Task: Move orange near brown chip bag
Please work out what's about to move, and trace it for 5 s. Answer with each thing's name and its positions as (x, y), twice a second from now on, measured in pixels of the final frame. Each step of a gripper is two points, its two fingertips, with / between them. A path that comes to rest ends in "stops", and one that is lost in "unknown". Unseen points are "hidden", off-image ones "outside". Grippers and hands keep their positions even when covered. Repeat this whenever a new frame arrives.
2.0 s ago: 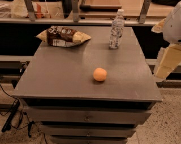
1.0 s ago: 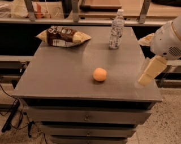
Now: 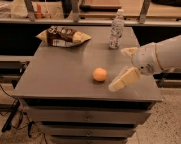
orange: (100, 75) (100, 75) (100, 75) (100, 75) (100, 75) (100, 75) (100, 75) (100, 74) (100, 70) (100, 65) (98, 64)
robot gripper: (111, 88)/(122, 51) (108, 88)/(120, 52) (105, 87)/(118, 52) (102, 88)/(116, 53) (100, 89)/(114, 56) (98, 88)/(111, 59) (96, 82)/(103, 66) (96, 79)/(100, 68) (97, 75)/(101, 64) (97, 70)/(101, 59) (95, 69)/(99, 58)

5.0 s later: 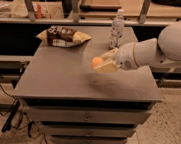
orange: (98, 64) (86, 58) (74, 53) (65, 50) (61, 48) (59, 47) (58, 47) (62, 46) stops
brown chip bag: (63, 37) (63, 37) (63, 37) (63, 37) (63, 37) (63, 37) (63, 37) (63, 36) (65, 35) (67, 34) (67, 35)
robot gripper: (95, 69)/(99, 58) (82, 62)/(88, 53) (70, 57)/(76, 49) (61, 54)/(68, 46) (57, 51)/(64, 45) (55, 50)/(62, 44) (53, 49)/(61, 44) (57, 48)/(66, 43) (55, 51)/(72, 40) (53, 54)/(78, 36) (56, 57)/(82, 37)

